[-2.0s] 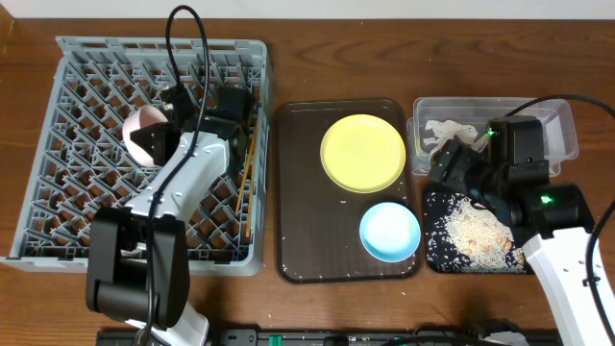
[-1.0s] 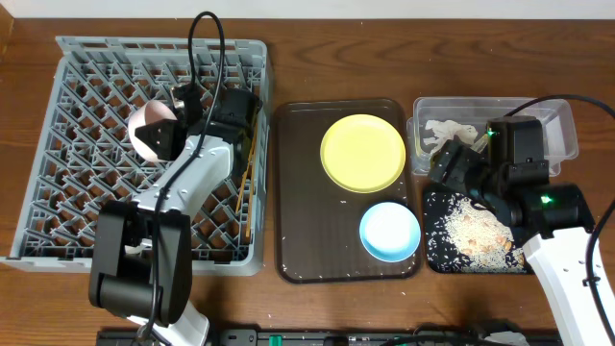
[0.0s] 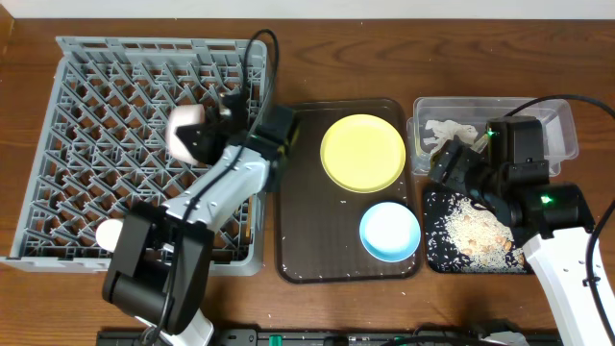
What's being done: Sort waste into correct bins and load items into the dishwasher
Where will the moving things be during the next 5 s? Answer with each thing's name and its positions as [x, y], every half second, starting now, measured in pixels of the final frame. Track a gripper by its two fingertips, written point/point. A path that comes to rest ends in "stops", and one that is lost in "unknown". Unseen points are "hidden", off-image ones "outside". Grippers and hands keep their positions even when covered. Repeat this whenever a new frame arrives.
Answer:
pink bowl: [186, 134] [198, 142] [209, 150] [213, 153] [213, 153] hidden [213, 153] stops
light blue bowl: [390, 232] [390, 232] [390, 232] [383, 233] [307, 185] [164, 127] [133, 127] [142, 131] [143, 132] [158, 133] [176, 146]
robot's left gripper: [179, 132]/[188, 134] [232, 152]/[253, 161] [325, 181]/[349, 186] [351, 229]/[363, 232] [287, 192]/[289, 193] [132, 125]/[134, 125] [116, 126]/[117, 126] [132, 132]/[133, 132] [128, 132]/[129, 132] [144, 138]/[153, 140] [156, 150]/[193, 146]

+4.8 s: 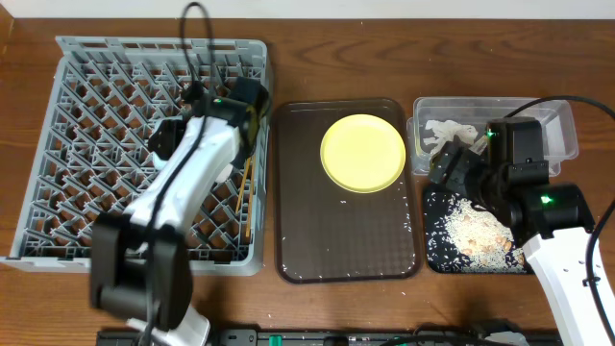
light blue bowl: [172, 143] [183, 150] hidden hidden hidden [183, 150] [183, 150] hidden hidden hidden [180, 150]
yellow plate: [362, 153] [362, 153] [362, 153] [362, 153] [362, 153] [362, 153] [361, 157] [334, 142] [262, 130] [211, 128] [220, 124]
robot's left gripper: [151, 145]/[177, 148] [183, 163]/[228, 155] [193, 171]/[244, 164] [192, 171]/[247, 164] [259, 152]/[298, 149] [307, 155]/[333, 153] [320, 160]/[322, 160] [314, 138]/[316, 138] [169, 129]/[171, 129] [171, 123]/[173, 123] [197, 110]/[204, 110]
robot's right gripper: [434, 160]/[475, 182] [425, 166]/[466, 171] [421, 197]/[467, 186] [413, 189]/[458, 188] [413, 179]/[458, 185] stops

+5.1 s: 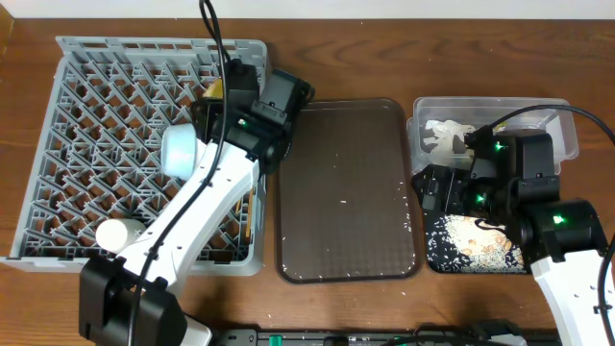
yellow plate: [225, 123] [229, 127] [232, 130] stops
robot's left gripper: [191, 107]/[216, 107] [220, 130]/[269, 132] [188, 184]/[247, 192] [185, 187]/[246, 195] [184, 186]/[248, 195] [184, 186]/[248, 195] [184, 186]/[248, 195] [138, 163]/[195, 149] [138, 203]/[187, 189] [154, 204]/[199, 191] [155, 204]/[200, 191]
robot's right gripper: [414, 181]/[459, 188] [414, 180]/[460, 186] [438, 195]/[489, 187] [448, 200]/[502, 192] [437, 203]/[491, 191] stops

